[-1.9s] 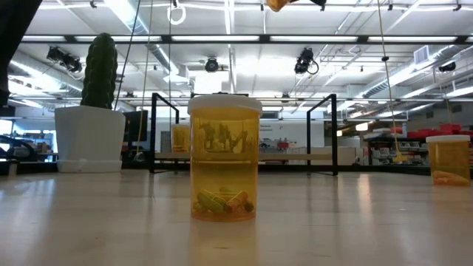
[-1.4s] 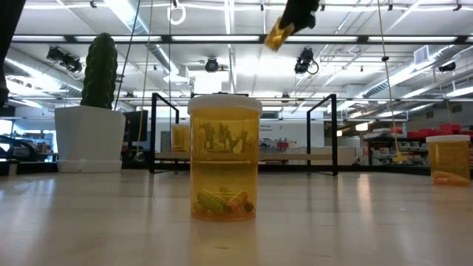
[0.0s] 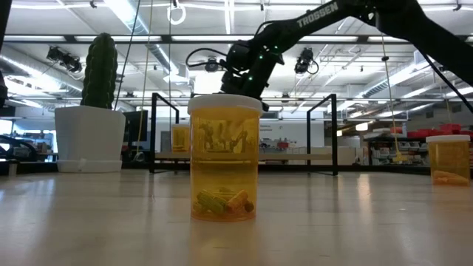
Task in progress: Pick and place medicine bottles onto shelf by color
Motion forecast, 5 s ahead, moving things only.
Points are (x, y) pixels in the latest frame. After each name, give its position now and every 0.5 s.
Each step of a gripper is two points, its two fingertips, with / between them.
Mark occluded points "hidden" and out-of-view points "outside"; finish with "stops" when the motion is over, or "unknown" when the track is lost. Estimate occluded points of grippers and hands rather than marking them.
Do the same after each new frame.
amber pill bottle: hidden (285, 126) (288, 131) (290, 139) (292, 142) (291, 139) (290, 137) (293, 139) (294, 141) stops
robot's right gripper: (228, 126)/(237, 128) (278, 123)/(285, 125) (292, 129)/(295, 130) (288, 138)/(289, 138) (292, 141)/(296, 141) (291, 139)/(296, 139) (290, 133)/(294, 134) (292, 134)/(291, 134) (295, 139)/(294, 139) (297, 126)/(299, 126) (280, 76)/(285, 83)

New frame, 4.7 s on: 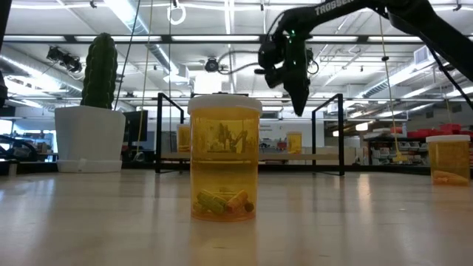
amber pill bottle: (449, 160) (449, 160) (449, 160) (449, 160) (449, 160) (449, 160) (449, 160) (451, 160) (430, 145) (355, 122) (302, 113)
robot's right gripper: (297, 114)/(299, 116) (282, 62)/(290, 71) (364, 74)/(375, 83) (431, 112)/(440, 118) (433, 139)/(444, 144) (432, 140)/(444, 144) (435, 142)/(449, 146) (444, 151)/(459, 153) (435, 138)/(446, 143) (350, 90)/(355, 101) (299, 106)/(298, 110)

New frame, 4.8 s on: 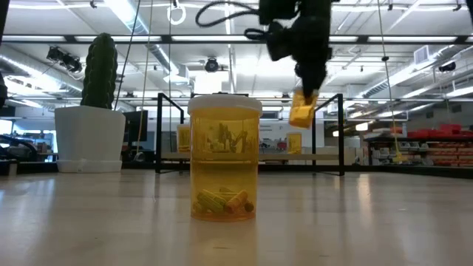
amber pill bottle: (303, 108) (301, 120) (305, 127) (309, 139) (307, 139) stops
robot's left gripper: outside outside outside outside outside outside outside outside (41, 15)/outside outside outside
robot's right gripper: (306, 99)/(307, 106) (303, 115)/(303, 117) (308, 122)/(307, 123) (313, 133)/(311, 134) (307, 133)/(306, 134) (304, 130)/(304, 130) (298, 92)/(302, 98) (295, 52)/(296, 67) (300, 8)/(295, 34) outside/(329, 7) outside

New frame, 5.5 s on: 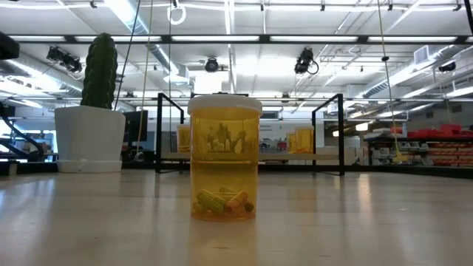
amber pill bottle: hidden hidden hidden (9, 142) (107, 111) (187, 94) (211, 100) (226, 104) hidden hidden hidden
robot's left gripper: outside outside outside outside (130, 102)/(111, 91) (198, 78)/(198, 71) (218, 89)/(218, 85) (231, 117)/(231, 117) (229, 125)/(231, 126) (227, 134)/(228, 135) (227, 134)/(228, 135)
robot's right gripper: outside outside outside outside outside outside outside outside/(327, 1) stops

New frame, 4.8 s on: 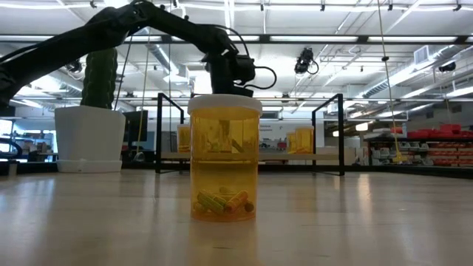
robot's left gripper: (227, 134)/(228, 135) (225, 136)/(226, 138) (228, 136)/(230, 137) (221, 127)/(223, 127) (218, 98)/(225, 93) (207, 56)/(208, 41) (132, 19)/outside (67, 10)/outside (47, 2)/outside outside outside
robot's right gripper: outside outside outside outside outside outside outside outside outside outside/(187, 51) (188, 66)/(229, 107)

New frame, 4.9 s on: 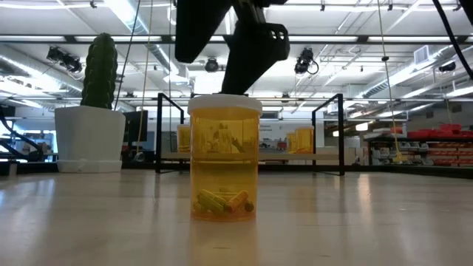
amber pill bottle: (225, 157) (225, 157) (225, 157) (225, 157) (227, 157) (218, 130) (225, 123) (238, 123) (250, 123) (255, 130) (257, 138)
robot's left gripper: outside outside outside outside outside outside outside outside (66, 1)/outside (78, 6)/outside (77, 6)/outside
robot's right gripper: (190, 60)/(228, 103) (199, 65)/(242, 116) (186, 92)/(235, 131) (193, 110)/(240, 140) (203, 117)/(236, 138) (201, 112)/(231, 128) (199, 91)/(219, 100) (234, 107)/(247, 111) (244, 116)/(256, 118) (247, 126)/(259, 129) (248, 130)/(260, 132)

